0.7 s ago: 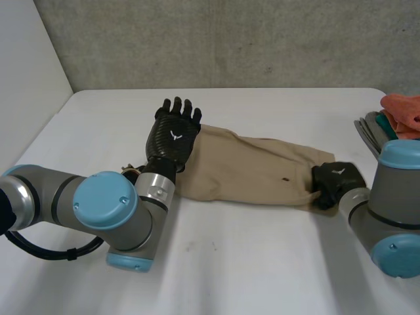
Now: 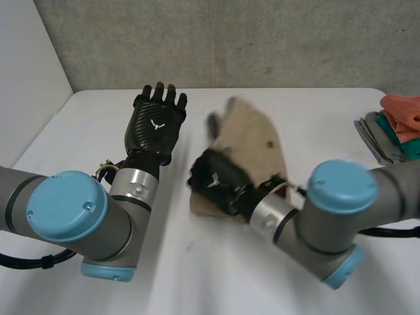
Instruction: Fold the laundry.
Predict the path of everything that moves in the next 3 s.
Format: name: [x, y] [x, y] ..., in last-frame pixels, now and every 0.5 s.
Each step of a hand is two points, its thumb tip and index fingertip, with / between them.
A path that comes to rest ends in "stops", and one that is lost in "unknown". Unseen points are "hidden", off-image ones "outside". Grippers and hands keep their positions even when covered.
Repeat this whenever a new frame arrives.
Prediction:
khaki shorts: [239, 162] [234, 183] [234, 183] [234, 182] [233, 174] [262, 131] [361, 20]
left black robot hand: [167, 161]/[183, 95] [188, 151]/[202, 86] [205, 200]/[225, 142] [224, 174]/[275, 100] [224, 176]/[275, 103] [223, 175]/[272, 102] [220, 171]/[270, 96]
right black robot hand: [213, 200]/[190, 182] [260, 171]/[247, 114] [268, 209]/[252, 162] [249, 224]/[229, 171] [243, 198]/[228, 153] [277, 144]/[265, 110] [390, 34]/[381, 3]

